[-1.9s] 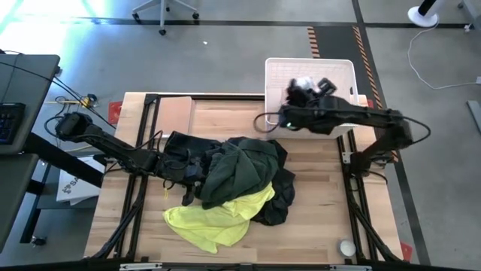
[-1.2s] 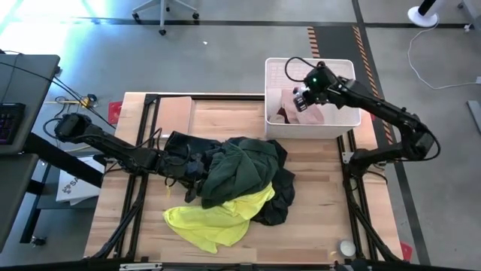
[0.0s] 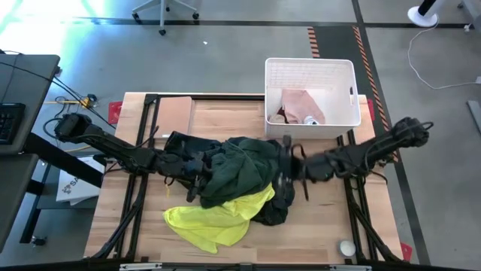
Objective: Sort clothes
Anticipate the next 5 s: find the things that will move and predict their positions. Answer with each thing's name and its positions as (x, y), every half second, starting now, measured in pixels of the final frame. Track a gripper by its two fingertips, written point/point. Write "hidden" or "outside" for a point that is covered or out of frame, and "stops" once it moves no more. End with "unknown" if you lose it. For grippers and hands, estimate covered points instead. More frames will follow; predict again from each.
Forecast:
dark green garment: (238, 172) (238, 172) (238, 172) (237, 169) (234, 158) (243, 144) (270, 127) (297, 110) (310, 102) (312, 100) (314, 99)
robot's left gripper: (219, 178)/(218, 186) (220, 179)/(218, 187) (220, 179)/(218, 187) (217, 179)/(216, 187) (206, 166)/(205, 174) stops
robot's right gripper: (255, 170)/(256, 157) (242, 180)/(243, 168) (241, 180)/(241, 163) (243, 183)/(244, 174) (240, 174)/(240, 172) (253, 107)/(254, 105) (306, 38)/(307, 36) (315, 89)/(318, 87) (316, 74)/(325, 67) (272, 113)/(277, 102) (247, 182)/(248, 169)

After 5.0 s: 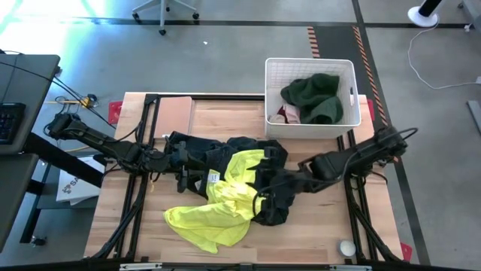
neon yellow shirt: (225, 205) (225, 205) (225, 205) (225, 205) (223, 206) (230, 192) (244, 168) (244, 174) (242, 186) (239, 168) (220, 151)
robot's left gripper: (204, 164)/(205, 172) (204, 164)/(205, 172) (206, 162)/(207, 169) (206, 162)/(207, 169) (206, 162)/(207, 170) (206, 162)/(207, 169) (209, 163)/(210, 171) (236, 170)/(235, 178) (258, 199)/(258, 199) (238, 143)/(238, 143) (216, 119)/(216, 119)
robot's right gripper: (247, 182)/(248, 169) (266, 176)/(269, 166) (243, 191)/(244, 179) (242, 193)/(245, 176) (243, 188)/(245, 179) (231, 161)/(231, 160) (268, 114)/(269, 113) (263, 130)/(263, 129) (259, 154)/(259, 154) (266, 154)/(266, 154) (242, 158)/(243, 152)

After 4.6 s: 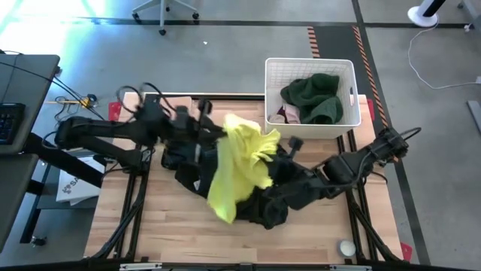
neon yellow shirt: (239, 163) (216, 148) (230, 153) (231, 168) (232, 172) (232, 175) (233, 169) (234, 163) (253, 125) (285, 80) (291, 91)
robot's left gripper: (231, 133)/(231, 133) (222, 120)/(222, 120) (223, 121)/(223, 121) (224, 146)/(224, 146) (221, 167)/(221, 168) (219, 166)/(218, 172) (202, 141)/(204, 148) (201, 143)/(202, 149) (200, 142)/(202, 149) (203, 144)/(205, 151) (204, 146)/(206, 153)
robot's right gripper: (261, 155)/(261, 155) (242, 161)/(244, 153) (247, 176)/(249, 167) (252, 184)/(253, 176) (242, 169)/(243, 158) (230, 172)/(231, 155) (232, 180)/(233, 168) (233, 168)/(234, 167) (250, 122)/(251, 119) (309, 49)/(312, 48) (291, 79)/(294, 77)

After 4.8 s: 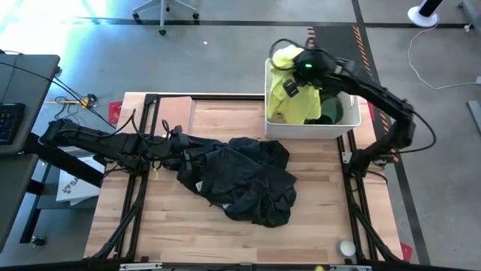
neon yellow shirt: (292, 89) (289, 93) (287, 97) stops
black shorts: (242, 183) (242, 183) (242, 183) (242, 183) (242, 183) (242, 183) (242, 183) (242, 183) (242, 180) (246, 173) (245, 175)
robot's left gripper: (204, 146)/(206, 152) (204, 147)/(206, 154) (204, 148)/(206, 155) (204, 148)/(206, 155) (204, 149)/(206, 156) (204, 157)/(207, 162) (205, 164)/(208, 170) (206, 165)/(209, 171) (210, 165)/(212, 171) stops
robot's right gripper: (295, 71)/(297, 69) (286, 91)/(292, 86) (313, 75)/(323, 69) (290, 116)/(298, 106) (271, 174)/(277, 163) (256, 181)/(259, 171) (241, 190)/(243, 175) (247, 192)/(249, 180) (250, 183)/(250, 182) (256, 162)/(256, 162) (254, 164)/(254, 163)

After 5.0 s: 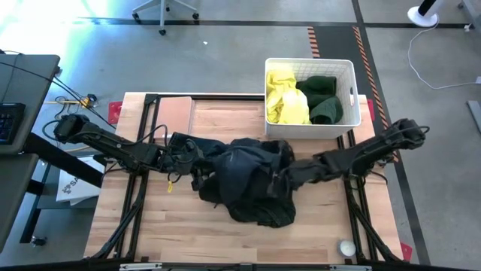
black shorts: (245, 175) (243, 180) (242, 180) (241, 180) (241, 180) (240, 180) (243, 178) (242, 160) (310, 60) (330, 90) (319, 95)
robot's left gripper: (210, 163)/(212, 169) (212, 163)/(214, 169) (212, 163)/(214, 169) (212, 163)/(213, 169) (211, 164)/(213, 171) (211, 166)/(212, 172) (204, 163)/(206, 170) (193, 153)/(196, 159) stops
robot's right gripper: (254, 164)/(254, 163) (235, 186)/(236, 184) (231, 187)/(231, 177) (230, 194)/(231, 178) (228, 193)/(229, 177) (234, 193)/(234, 184) (233, 183)/(233, 183) (238, 148)/(238, 147) (344, 40)/(345, 40) (324, 57)/(325, 57) (303, 68)/(304, 67)

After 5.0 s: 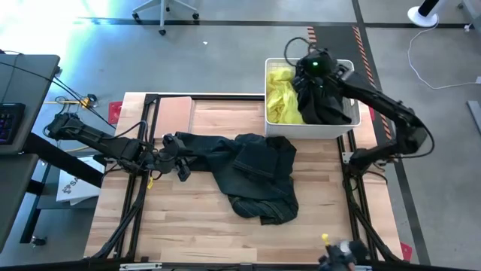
black shorts: (319, 95) (314, 97) stops
robot's right gripper: (303, 68)/(304, 67) (284, 88)/(290, 82) (289, 76)/(296, 69) (309, 107)/(317, 104) (305, 94)/(313, 91) (290, 102)/(298, 95) (268, 146)/(274, 135) (262, 183)/(261, 169) (261, 182)/(261, 169) (260, 177)/(262, 167) (251, 172)/(254, 161)

